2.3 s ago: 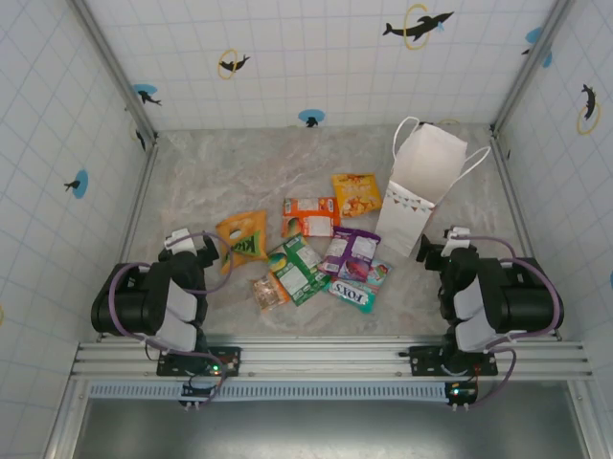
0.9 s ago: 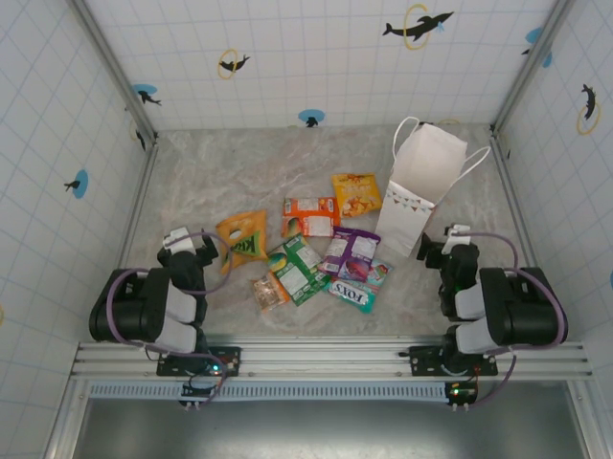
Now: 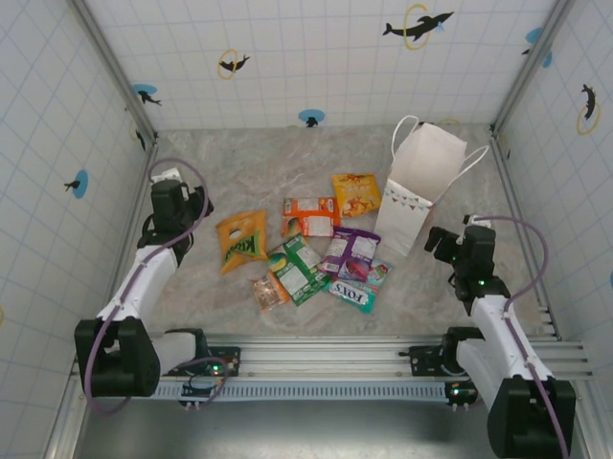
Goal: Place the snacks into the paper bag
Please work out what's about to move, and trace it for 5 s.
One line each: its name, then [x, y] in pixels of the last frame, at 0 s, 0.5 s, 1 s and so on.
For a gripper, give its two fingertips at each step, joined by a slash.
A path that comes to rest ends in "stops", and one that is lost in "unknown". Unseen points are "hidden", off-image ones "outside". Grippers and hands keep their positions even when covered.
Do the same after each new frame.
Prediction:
purple snack packet: [350, 253] [350, 253] [350, 253] [350, 253] [350, 253] [350, 253] [351, 252] [348, 248] [349, 239] [356, 228] [363, 223]
robot's left gripper: [181, 199]/[204, 190] [228, 207]/[244, 201] [277, 230]/[291, 225] [300, 245]/[312, 241] [314, 254]/[326, 250] [327, 250]/[338, 246] [336, 252]/[339, 251] [336, 247]/[337, 246] [333, 238]/[334, 238] [339, 220]/[340, 221] [349, 224]/[349, 225]
robot's right gripper: [432, 229]/[464, 241] [416, 245]/[444, 259] [403, 255]/[426, 271] [388, 271]/[413, 285] [388, 269]/[413, 284] [387, 268]/[411, 282] [386, 265]/[410, 279] [389, 260]/[413, 273] [390, 251]/[413, 258] [387, 242]/[405, 241] [377, 242]/[389, 235]

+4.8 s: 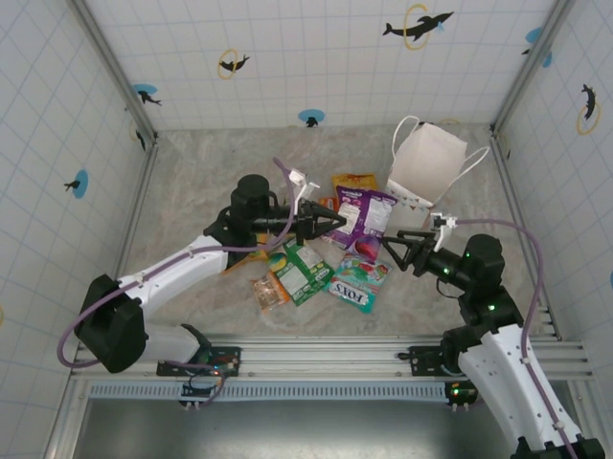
purple snack packet: [359, 222] [368, 224] [372, 221] [375, 216] [388, 198] [413, 166] [444, 142] [439, 158] [418, 197] [414, 205] [414, 205]
robot's left gripper: [345, 221]/[345, 222] [351, 224]/[351, 225] [351, 219]/[352, 221] [350, 214]/[352, 220] [340, 196]/[352, 212] [319, 186]/[343, 200] [313, 184]/[339, 195] [312, 183]/[339, 191] [317, 200]/[339, 204] [321, 226]/[340, 228] [324, 249]/[340, 249]
robot's right gripper: [383, 239]/[396, 234] [376, 240]/[384, 233] [382, 232]/[385, 230] [385, 228]/[385, 228] [395, 214]/[395, 214] [419, 184]/[419, 184] [451, 157]/[451, 157] [443, 159]/[444, 160] [441, 149]/[459, 155] [430, 198]/[448, 204] [400, 266]/[409, 275]

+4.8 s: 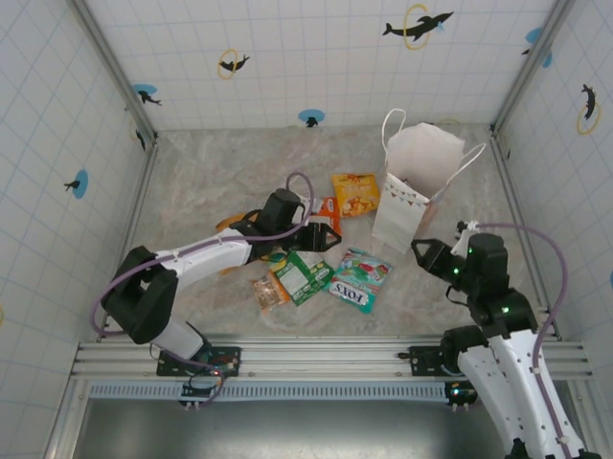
teal Fox's candy packet: [359, 280] [359, 280] [359, 280] [361, 279] [369, 276] [371, 274] [372, 259] [375, 229] [388, 171] [420, 147] [438, 143]
robot's left gripper: [324, 240]/[340, 240] [325, 261]/[340, 260] [330, 274]/[341, 273] [336, 277]/[343, 276] [346, 274]/[351, 273] [341, 268]/[351, 268] [325, 237]/[343, 236] [300, 204]/[323, 201] [295, 193]/[320, 192] [297, 187]/[322, 187] [300, 187]/[325, 187]
robot's right gripper: [413, 242]/[426, 249] [385, 270]/[392, 279] [378, 282]/[386, 291] [370, 290]/[378, 298] [371, 285]/[376, 290] [374, 284]/[375, 284] [375, 266]/[375, 266] [380, 234]/[381, 234] [392, 181]/[393, 181] [424, 142]/[426, 141] [440, 140]/[442, 140]

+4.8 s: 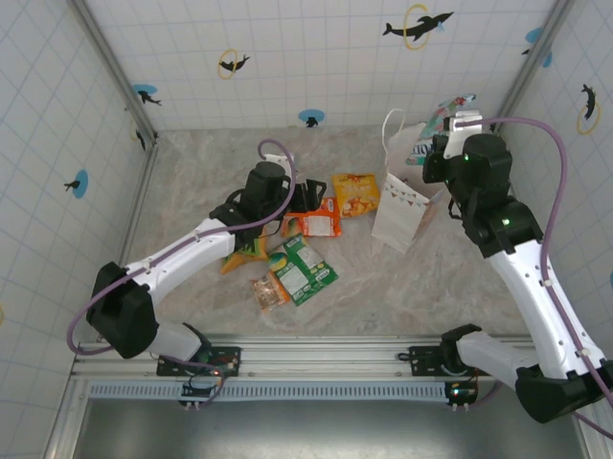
teal Fox's candy packet: [440, 134] [436, 158] [432, 182] hidden hidden [427, 197] stops
robot's left gripper: [300, 187]/[325, 186] [301, 188]/[326, 187] [302, 188]/[327, 188] [303, 191]/[327, 190] [293, 214]/[315, 210] [272, 234]/[292, 226] [254, 242]/[273, 233] [224, 244]/[243, 231] [228, 245]/[240, 237] [226, 254]/[237, 248] [227, 255]/[238, 250]
robot's right gripper: [436, 138]/[438, 138] [440, 140]/[442, 140] [432, 146]/[441, 146] [425, 149]/[441, 149] [380, 181]/[396, 178] [345, 230]/[359, 224] [327, 248]/[342, 243] [301, 257]/[316, 253] [260, 245]/[277, 242] [257, 242]/[274, 242] [248, 232]/[264, 234]

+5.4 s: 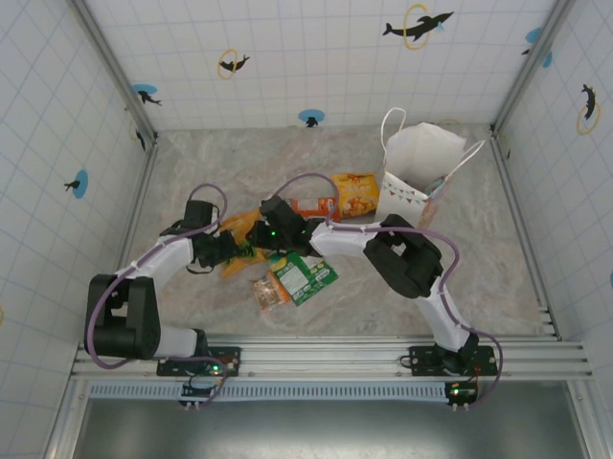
orange and green chip bag: [242, 241] [249, 231] [269, 204] [308, 173] [368, 129] [434, 103] [447, 131] [436, 151] [420, 180] [415, 193] [415, 193]
robot's left gripper: [227, 255]/[238, 250] [219, 238]/[237, 229] [220, 215]/[238, 204] [256, 201]/[274, 193] [293, 180]/[311, 176] [306, 170]/[324, 167] [313, 173]/[330, 169] [314, 173]/[332, 170] [317, 171]/[334, 167] [331, 163]/[346, 159] [335, 164]/[350, 161]
robot's right gripper: [248, 236]/[253, 237] [251, 226]/[252, 226] [273, 203]/[273, 203] [313, 176]/[313, 176] [373, 130]/[373, 130] [438, 98]/[438, 98] [464, 125]/[464, 125] [443, 147]/[443, 147] [426, 152]/[435, 160] [453, 140]/[466, 149] [436, 185]/[448, 194]

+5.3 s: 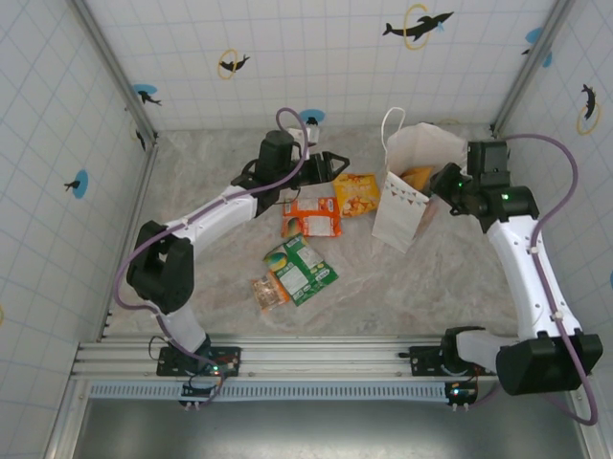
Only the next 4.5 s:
white paper bag: [416, 185] [416, 188] [423, 198] stops
robot's left gripper: [334, 166]/[349, 163] [330, 167]/[346, 165] [325, 172]/[341, 170] [316, 177]/[333, 175] [311, 191]/[328, 188] [290, 211]/[306, 204] [263, 257]/[281, 250] [248, 286]/[265, 278] [250, 295]/[264, 289] [258, 291]/[262, 289]
robot's right gripper: [433, 178]/[445, 188] [446, 187]/[446, 187] [456, 194]/[456, 194] [458, 182]/[471, 188] [435, 177]/[449, 179] [375, 188]/[388, 186] [328, 221]/[341, 214] [317, 233]/[329, 226] [313, 233]/[324, 226] [316, 237]/[327, 231]

